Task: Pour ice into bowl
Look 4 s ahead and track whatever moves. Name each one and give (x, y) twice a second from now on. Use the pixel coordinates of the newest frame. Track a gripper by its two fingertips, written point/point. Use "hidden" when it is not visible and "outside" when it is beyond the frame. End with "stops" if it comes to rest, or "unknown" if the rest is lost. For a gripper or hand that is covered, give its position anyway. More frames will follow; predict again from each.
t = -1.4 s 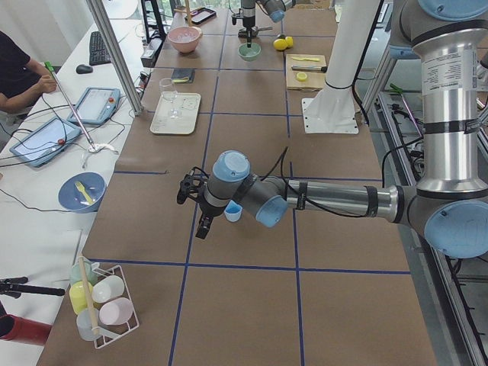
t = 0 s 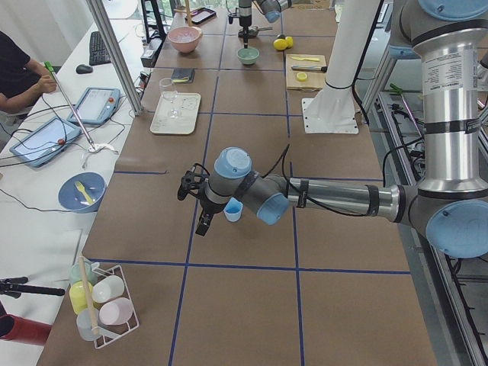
robot's left gripper: (202, 236)/(211, 213) (204, 256)/(216, 232) (200, 255)/(206, 227) (215, 260)/(220, 232) (224, 268)/(229, 241) (218, 272)/(224, 245) (221, 275)/(227, 247) (223, 272)/(228, 244) (229, 266)/(233, 238)
robot's right gripper: (245, 43)/(245, 38) (242, 23)/(242, 17) (241, 12)/(240, 6) (241, 13)/(240, 7) (241, 16)/(240, 10) stops

